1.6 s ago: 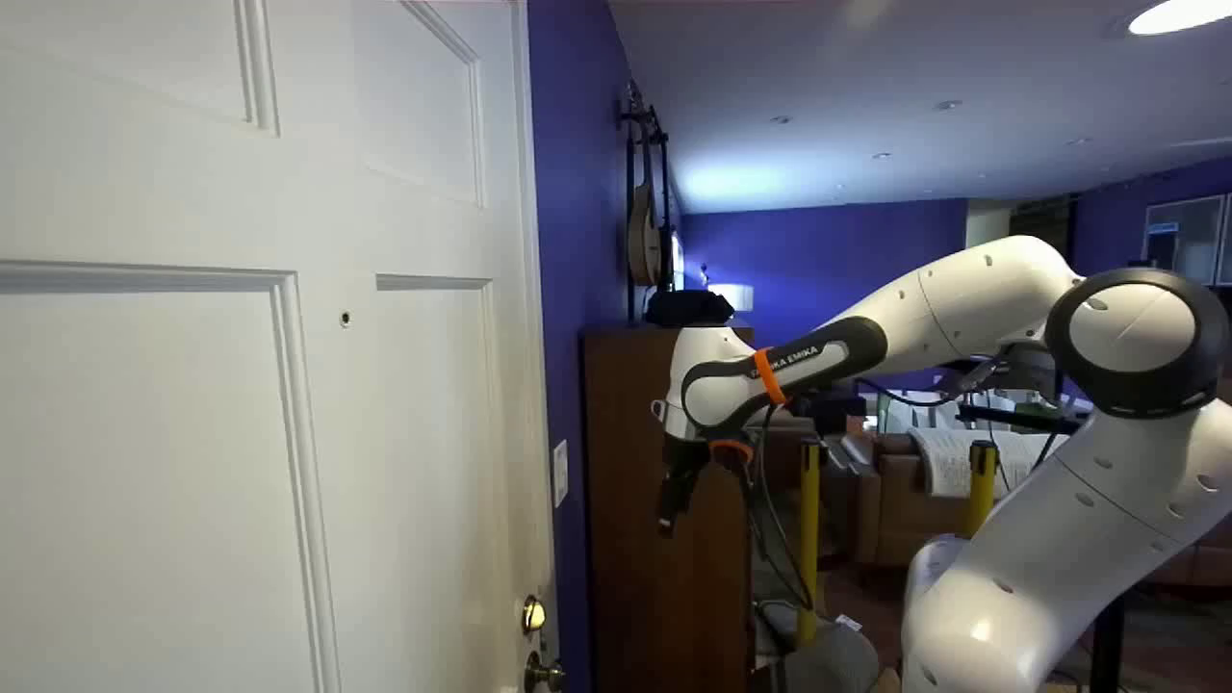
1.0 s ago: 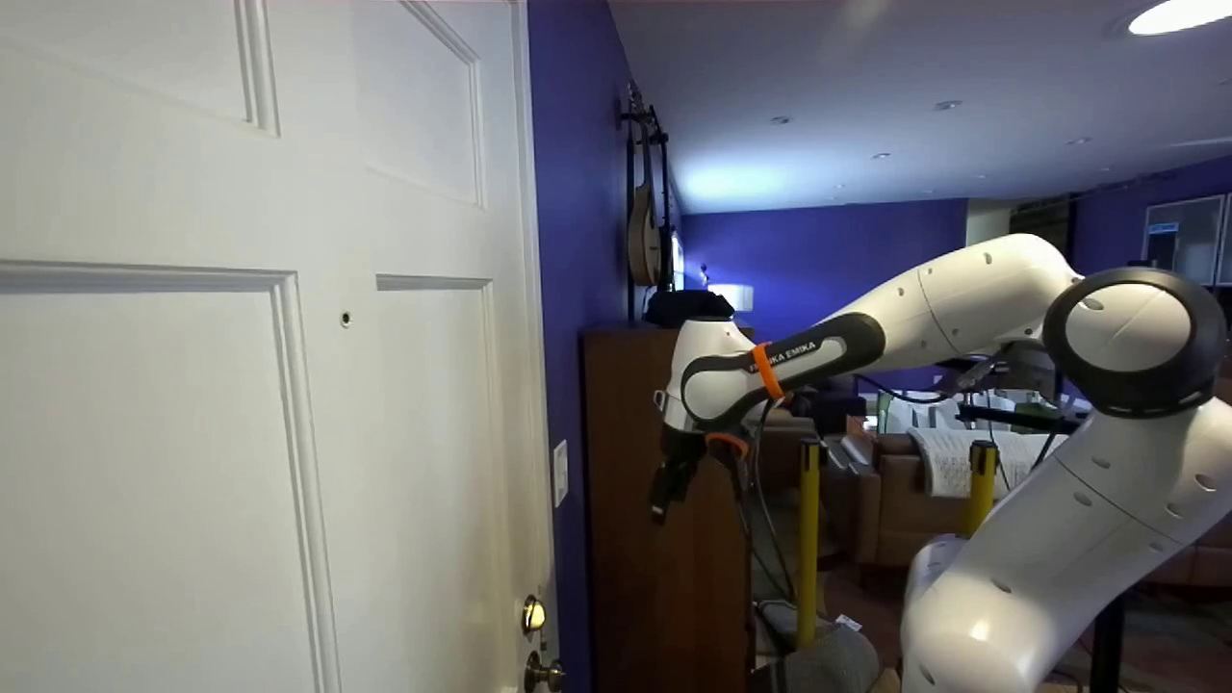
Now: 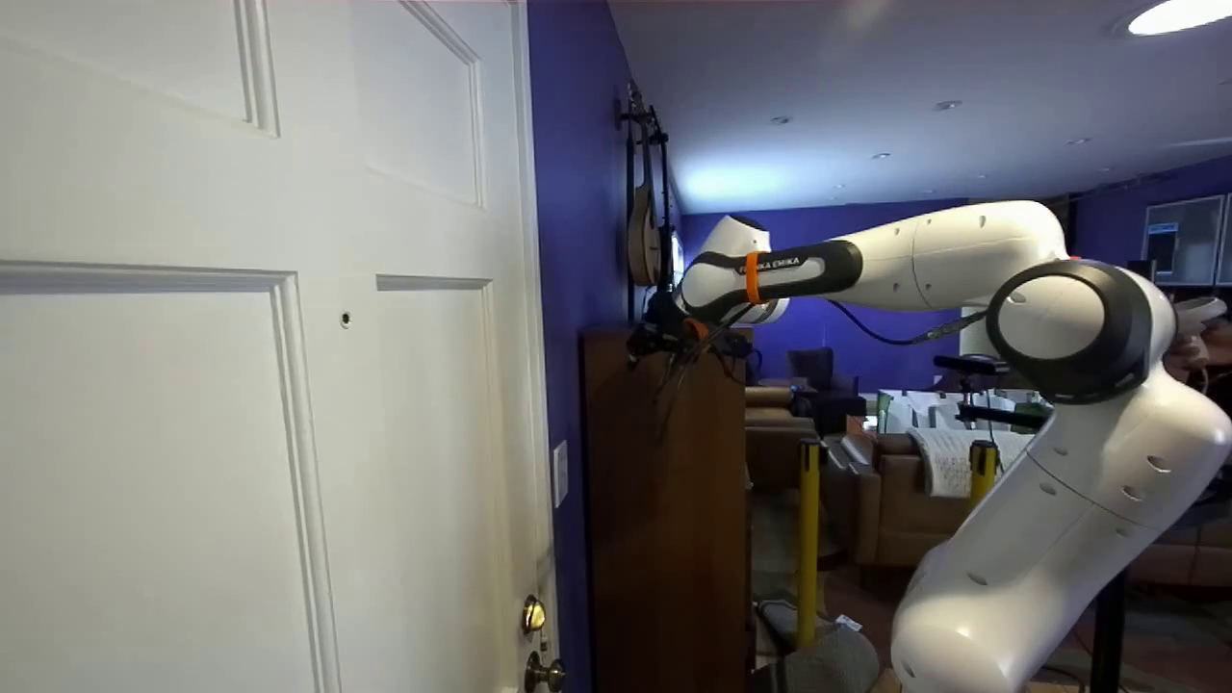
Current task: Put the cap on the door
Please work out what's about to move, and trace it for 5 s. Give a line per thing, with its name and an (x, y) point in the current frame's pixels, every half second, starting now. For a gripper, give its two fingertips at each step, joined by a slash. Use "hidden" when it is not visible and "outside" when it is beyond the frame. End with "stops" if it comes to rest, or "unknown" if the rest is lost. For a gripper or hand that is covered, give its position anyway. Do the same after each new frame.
gripper: (668, 373)/(632, 368) (679, 349)/(643, 338) (680, 346)/(644, 331) (690, 318)/(656, 299) (708, 300)/(676, 284) (710, 300)/(678, 284) (721, 300)/(689, 282) (717, 301)/(687, 282) (717, 304)/(689, 282) (705, 309)/(687, 296) (694, 299)/(691, 297)

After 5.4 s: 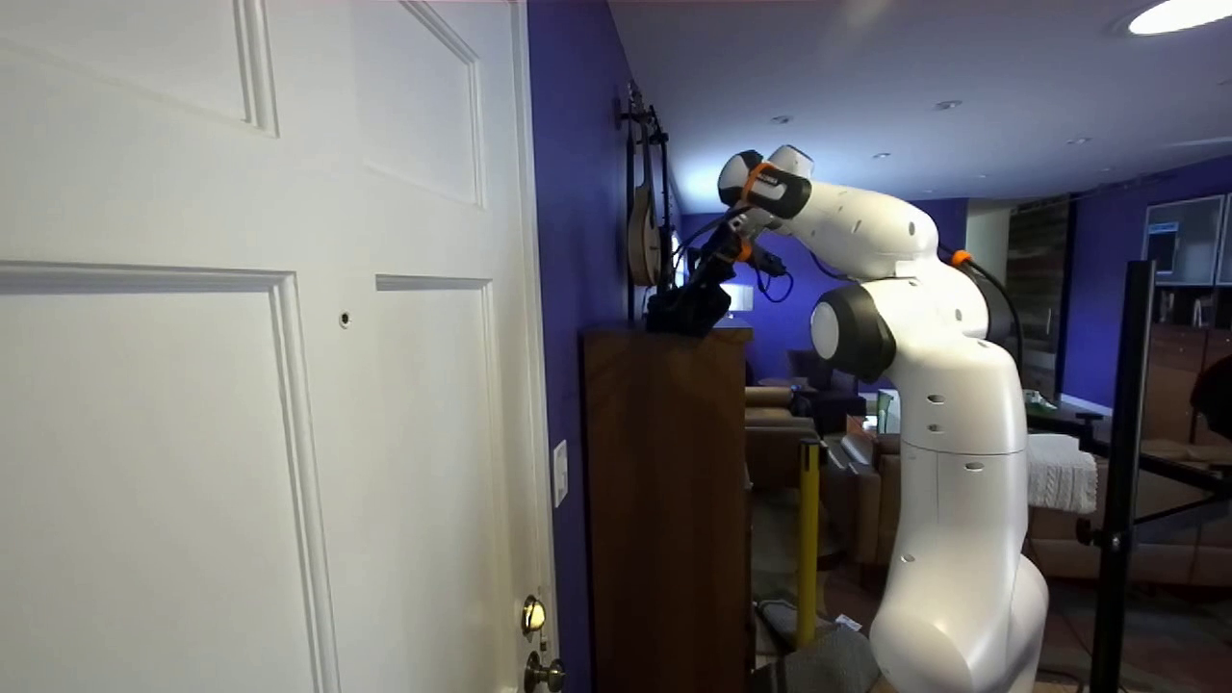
black cap: (687, 310) (679, 321) (670, 331) (666, 346) (662, 360) (657, 377) (651, 400) (641, 432) (631, 464) (601, 534) (595, 568)
gripper: (692, 293)/(690, 292) (683, 290)/(682, 290) (671, 305)/(670, 305) (667, 326)/(666, 326) (664, 330)/(664, 330) (656, 341)/(656, 341) (645, 364)/(647, 364) (637, 397)/(640, 397) (631, 418)/(634, 418) (606, 480)/(611, 480) (602, 517)/(607, 517)

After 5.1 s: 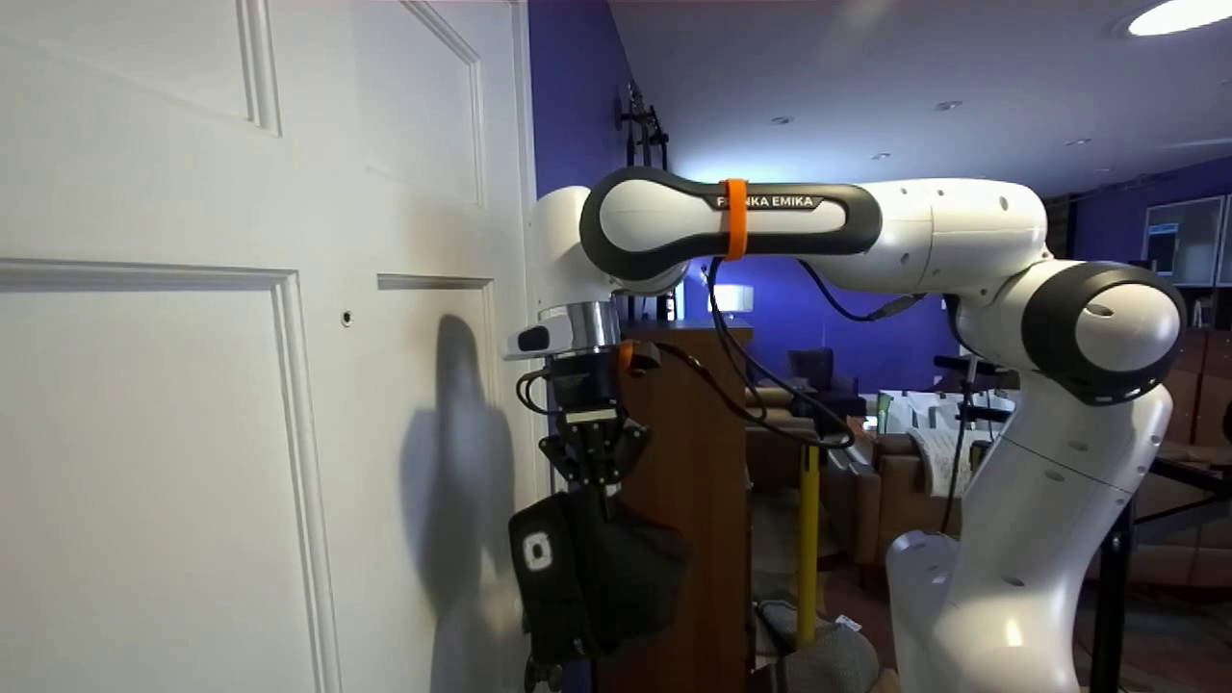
black cap: (595, 572) (559, 609) (518, 653) (489, 674) (470, 683) (462, 688) (459, 689) (457, 689) (451, 689) stops
gripper: (602, 517)/(607, 517) (573, 544)/(578, 544) (527, 598)/(533, 599) (494, 626)/(499, 627) (479, 648)/(484, 650) (468, 669)/(473, 671) (448, 683)/(453, 685) (436, 673)/(441, 676) (447, 682)/(451, 686) outside outside

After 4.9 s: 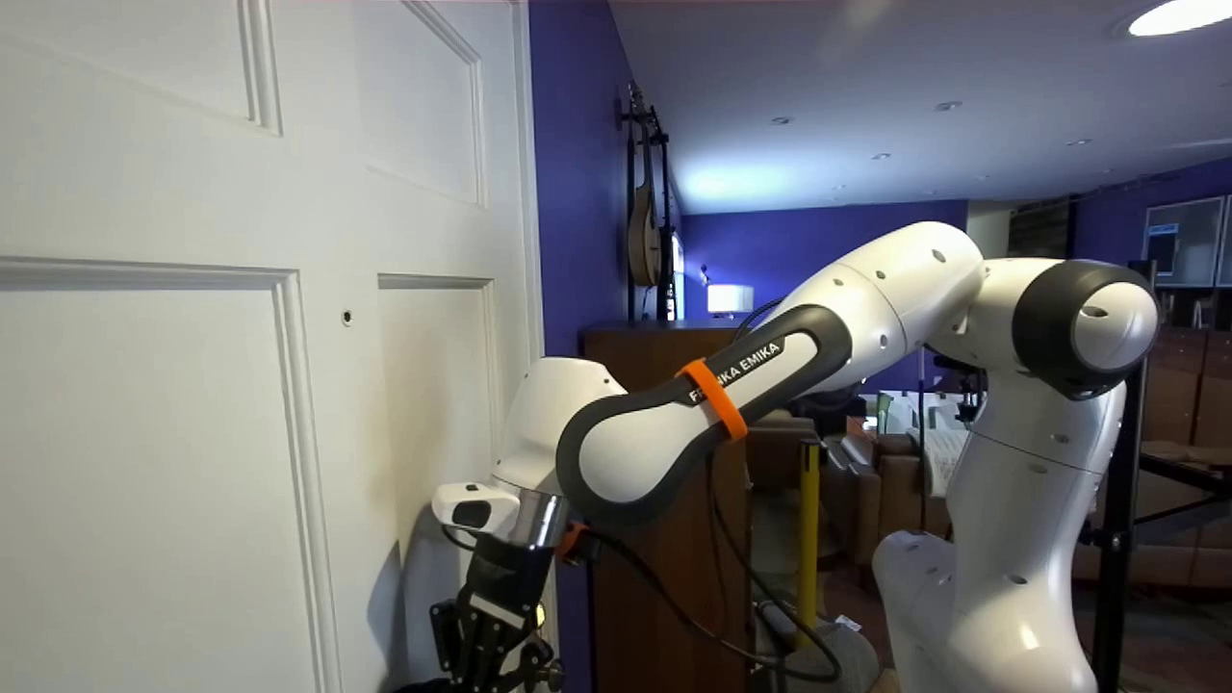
gripper: outside outside outside outside outside outside outside outside outside (457, 686)/outside (487, 601)/(556, 634)

